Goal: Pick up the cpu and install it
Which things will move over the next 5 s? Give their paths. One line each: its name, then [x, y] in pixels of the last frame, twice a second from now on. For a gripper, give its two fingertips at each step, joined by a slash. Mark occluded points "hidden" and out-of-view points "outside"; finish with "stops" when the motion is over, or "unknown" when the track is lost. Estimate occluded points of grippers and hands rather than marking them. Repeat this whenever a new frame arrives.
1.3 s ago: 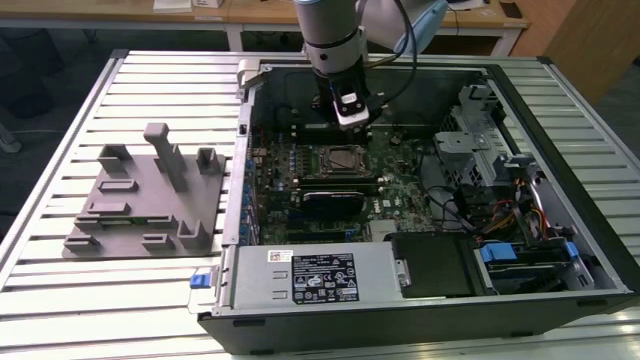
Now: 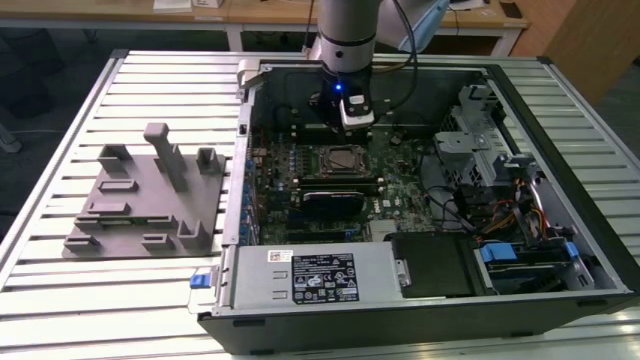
gripper: [343, 141]/[343, 141] [343, 141]/[343, 141] [343, 138]/[343, 138] [344, 137]/[343, 137] [344, 138]/[344, 138] [345, 143]/[344, 143] [345, 149]/[345, 149] [346, 153]/[346, 153] [346, 153]/[346, 153] [347, 149]/[347, 149] [348, 146]/[347, 146]

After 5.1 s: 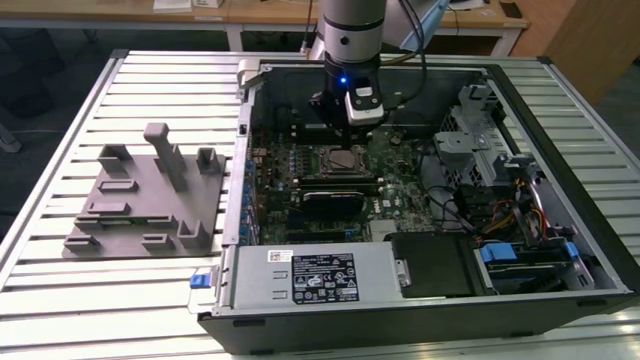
gripper: [348, 146]/[347, 146] [348, 146]/[347, 146] [348, 146]/[347, 146] [348, 148]/[347, 147] [348, 149]/[348, 149] [348, 150]/[348, 150] [348, 151]/[348, 151] [349, 154]/[348, 154] [349, 157]/[349, 157] [349, 160]/[349, 160] [348, 163]/[348, 162]

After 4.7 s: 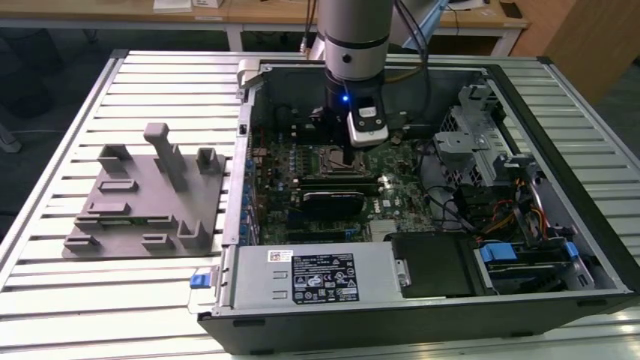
gripper: [349, 162]/[349, 161] [348, 163]/[348, 163] [345, 163]/[345, 163] [341, 164]/[341, 164] [341, 164]/[340, 164] [340, 165]/[340, 165] [338, 168]/[338, 168] [335, 169]/[334, 169] [333, 170]/[332, 170] stops

